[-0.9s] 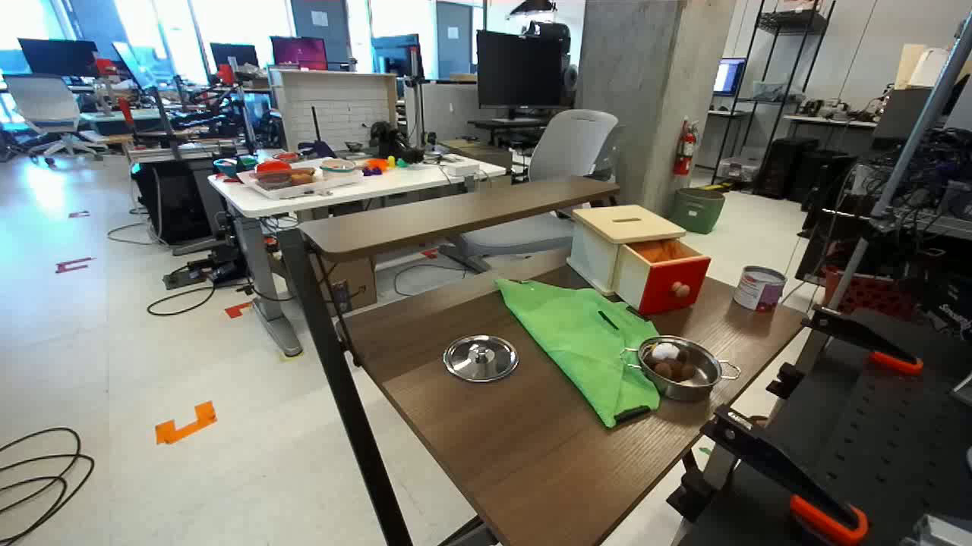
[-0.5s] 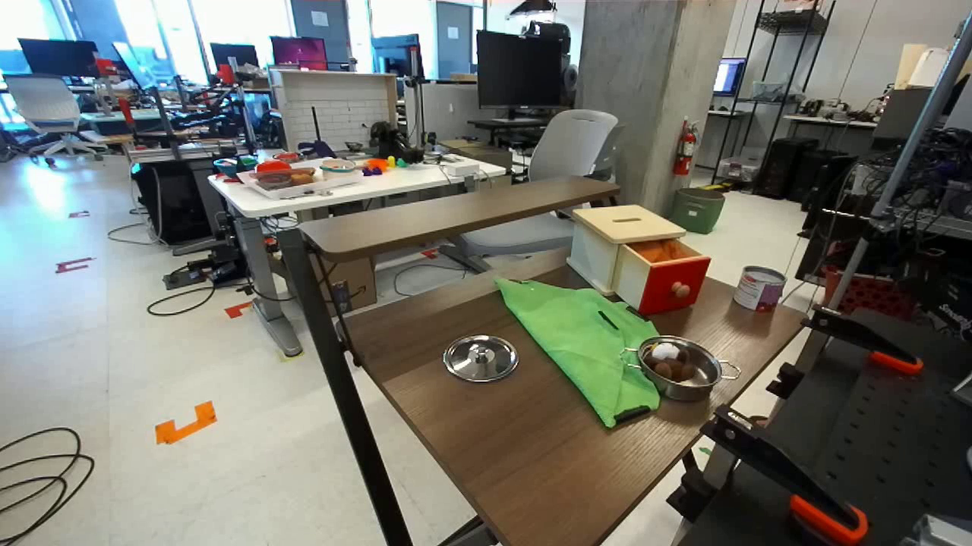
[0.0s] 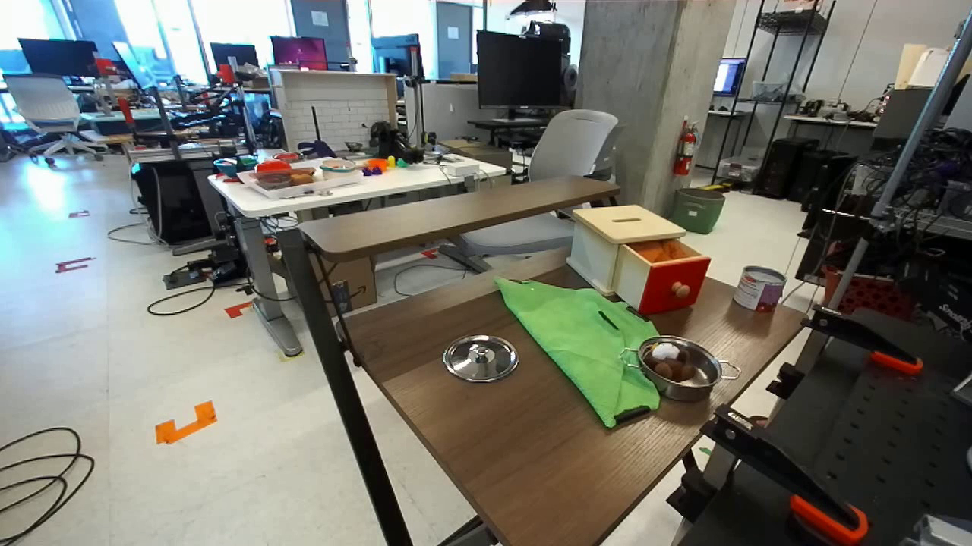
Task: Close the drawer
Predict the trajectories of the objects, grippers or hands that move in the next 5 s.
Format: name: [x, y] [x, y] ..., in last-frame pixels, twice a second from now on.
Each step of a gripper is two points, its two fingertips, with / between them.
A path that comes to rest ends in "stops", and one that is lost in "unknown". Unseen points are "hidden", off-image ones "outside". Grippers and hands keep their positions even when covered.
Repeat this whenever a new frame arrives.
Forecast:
gripper: outside [845, 90]/[803, 97] [800, 189]/[738, 197] [772, 245]/[711, 254] [726, 256]/[675, 265] [700, 263]/[651, 269] [702, 267]/[652, 274] [701, 266]/[652, 273] [702, 268]/[653, 275] [704, 269]/[655, 276] [718, 280]/[670, 290]

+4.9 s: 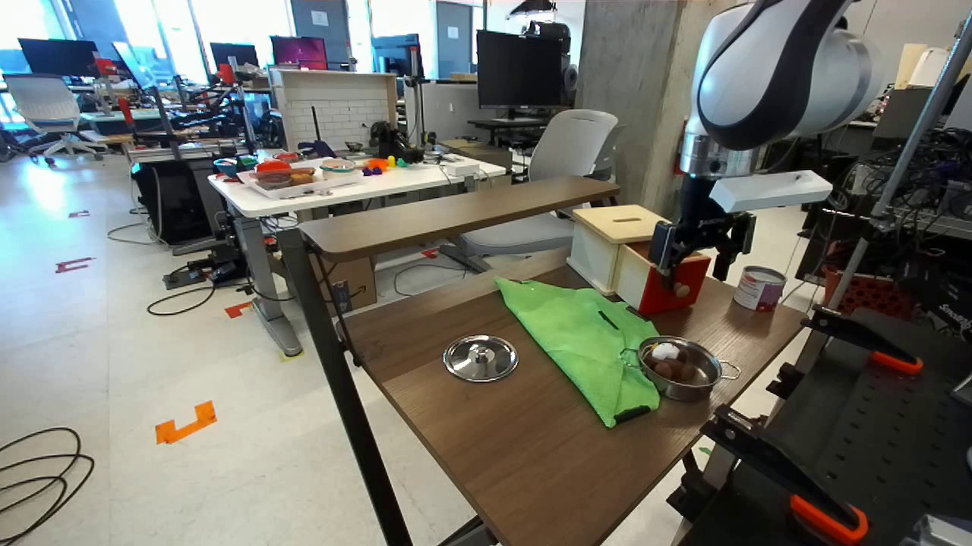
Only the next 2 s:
wooden drawer with red front: [653, 270] [648, 266] [633, 258] [629, 255] [626, 253]
gripper: [718, 279]/[669, 289] [703, 277]/[657, 288] [683, 268]/[638, 276] [674, 267]/[629, 274] [698, 275]/[652, 286]

